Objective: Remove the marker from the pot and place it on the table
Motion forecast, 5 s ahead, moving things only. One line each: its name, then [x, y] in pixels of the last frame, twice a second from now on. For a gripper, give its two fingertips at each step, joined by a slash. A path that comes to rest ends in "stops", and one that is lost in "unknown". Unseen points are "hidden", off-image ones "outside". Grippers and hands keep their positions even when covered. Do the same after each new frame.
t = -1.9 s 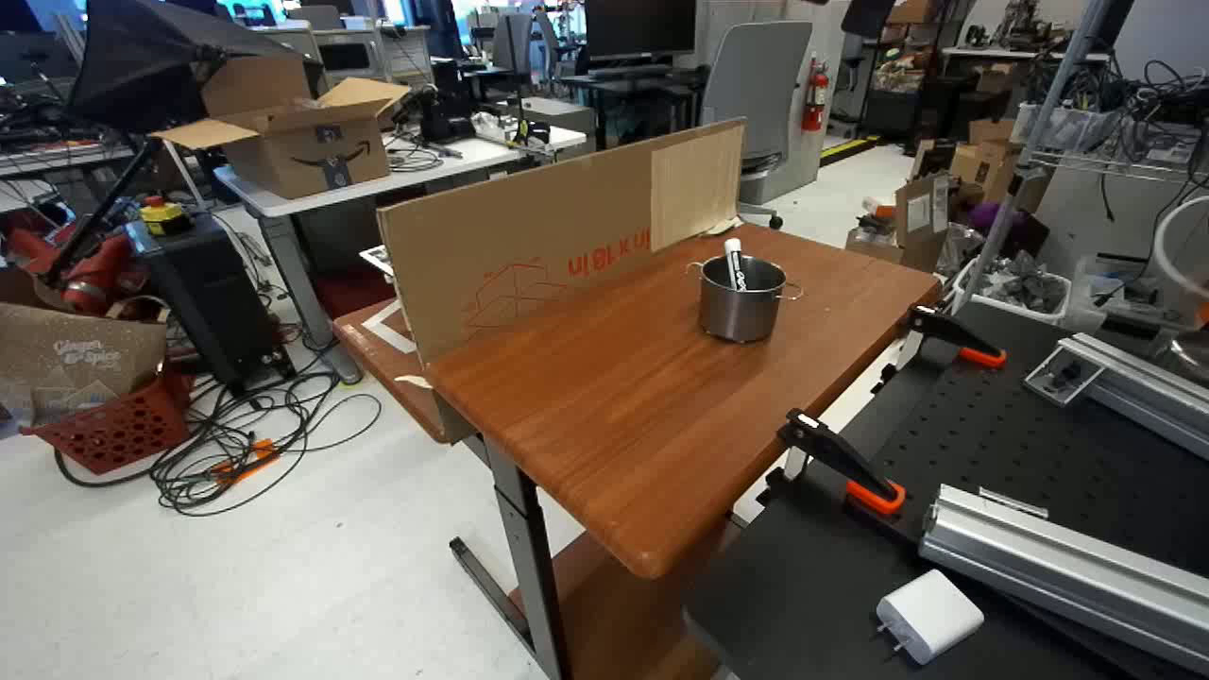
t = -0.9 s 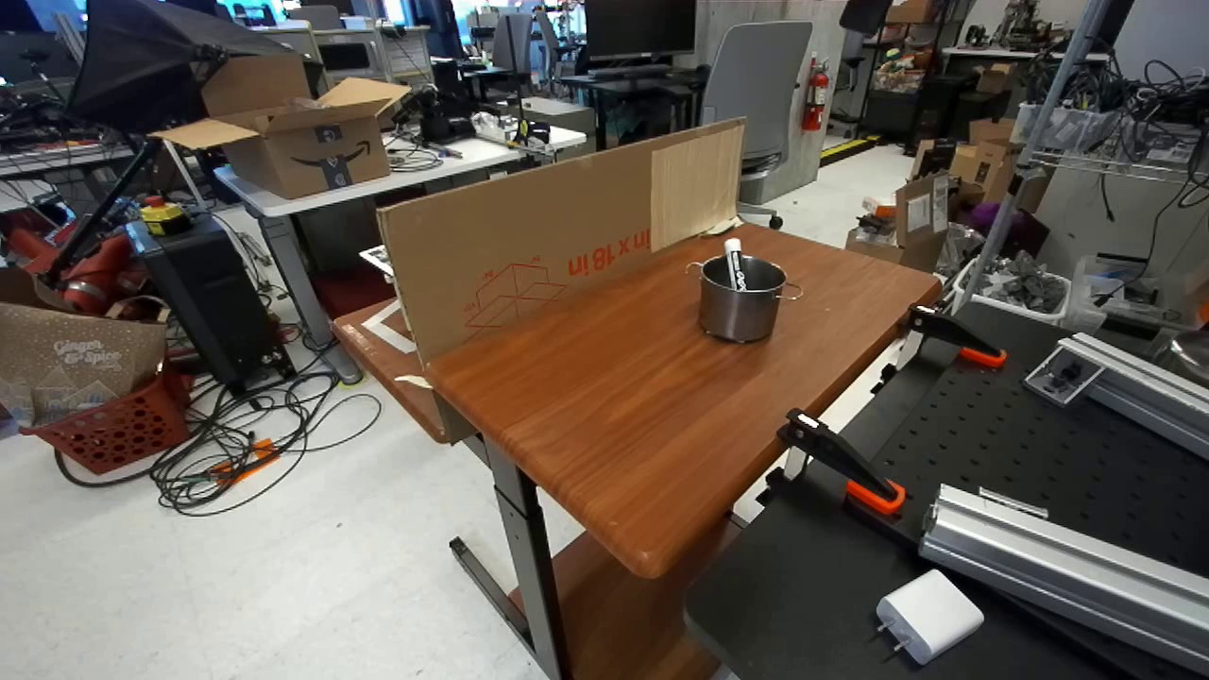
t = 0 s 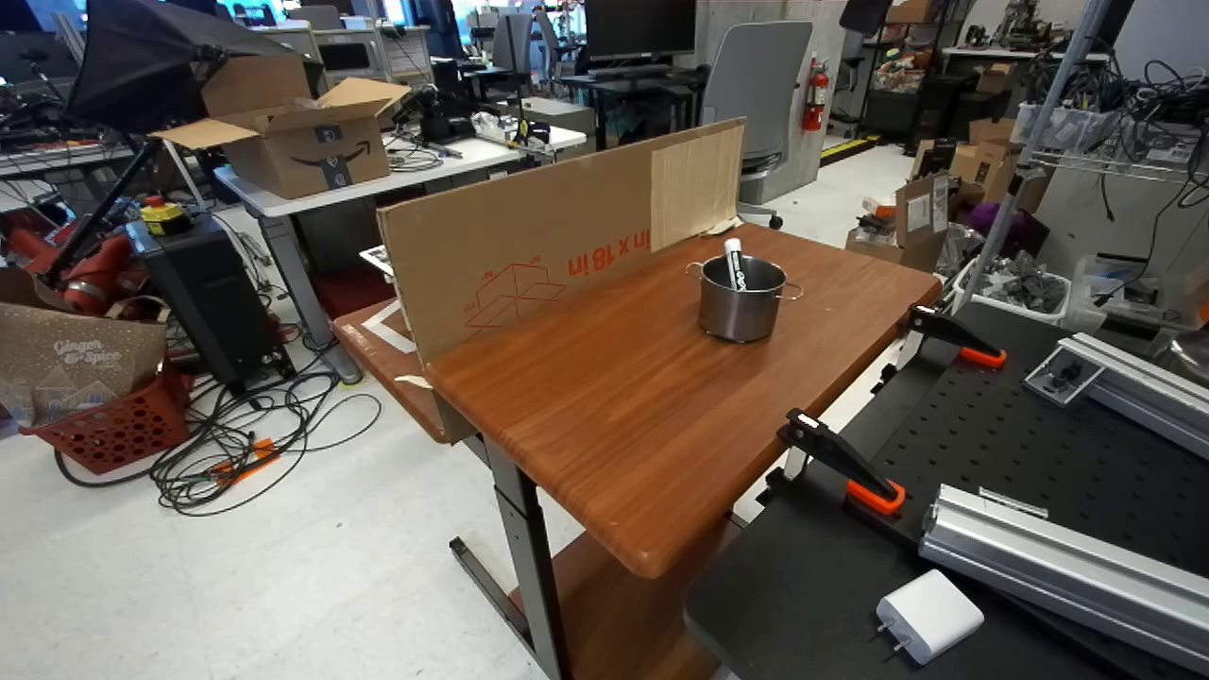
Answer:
gripper: [861, 22]/outside [861, 22]/outside [861, 22]/outside [861, 22]/outside [861, 22]/outside [861, 22]/outside [861, 22]/outside [861, 22]/outside [878, 89]/[824, 73] [847, 137]/[783, 128] [803, 194]/[737, 192]

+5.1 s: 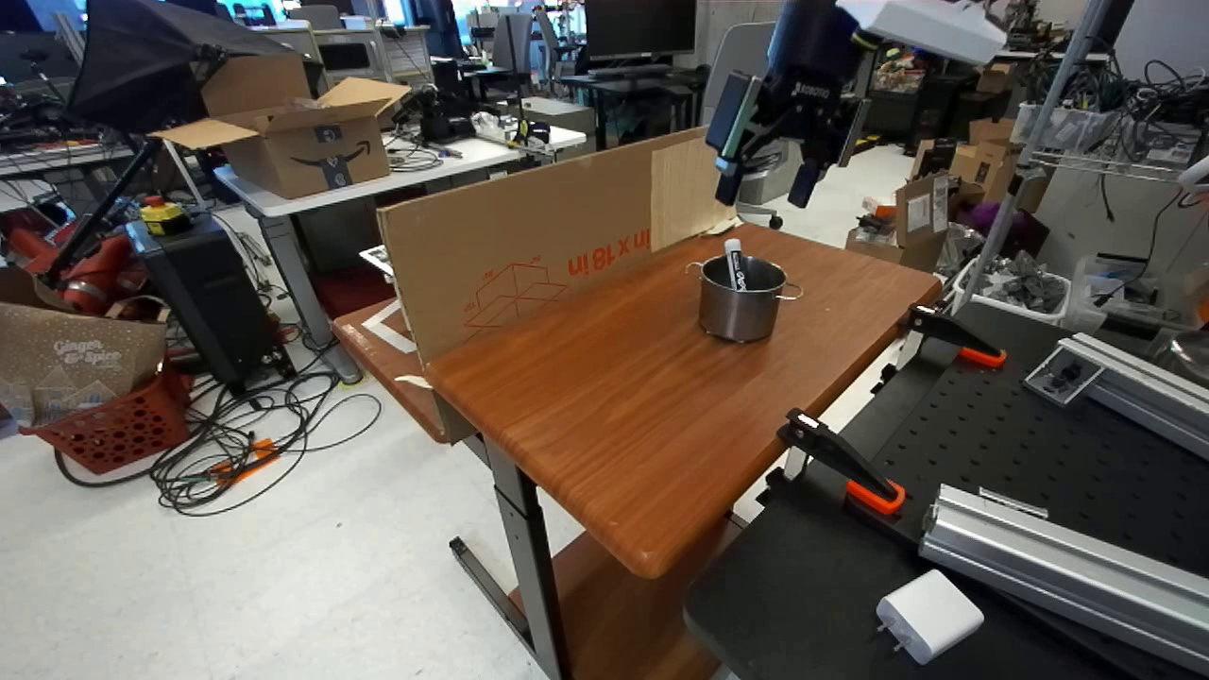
white marker with black cap: [739, 283] [739, 283] [739, 283] [739, 283] [738, 284] [736, 282] [739, 260] [772, 217] [803, 195] [817, 225] [800, 252]
gripper: [794, 204]/[728, 203] [786, 229]/[720, 226] [783, 243]/[717, 239] [766, 253]/[717, 250] [742, 259]/[728, 259] [742, 259]/[728, 258] [746, 228]/[732, 227] [783, 174]/[769, 171] [818, 153]/[805, 150] [832, 185]/[819, 182] [809, 218]/[797, 216]

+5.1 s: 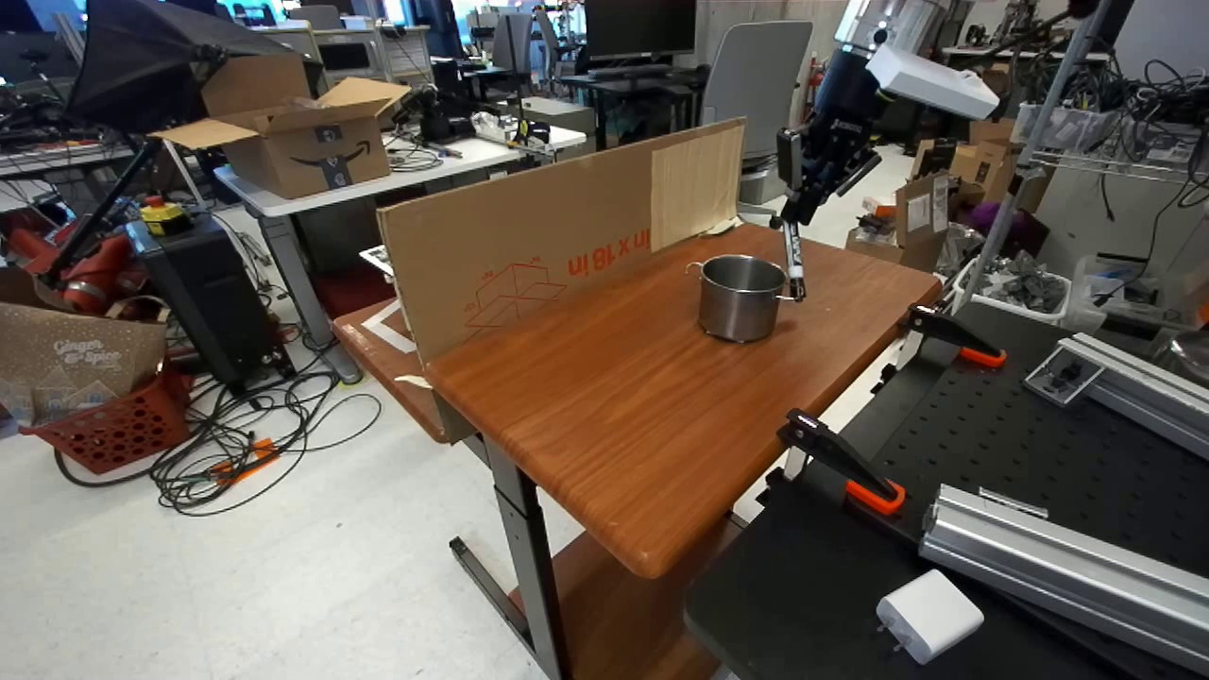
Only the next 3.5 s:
white marker with black cap: [793, 259] [780, 278] [774, 288] stops
gripper: [800, 224]/[789, 222] [777, 250]/[766, 249] [762, 272]/[752, 271] [761, 272]/[741, 269] [774, 267]/[730, 261] [780, 252]/[731, 242] stops

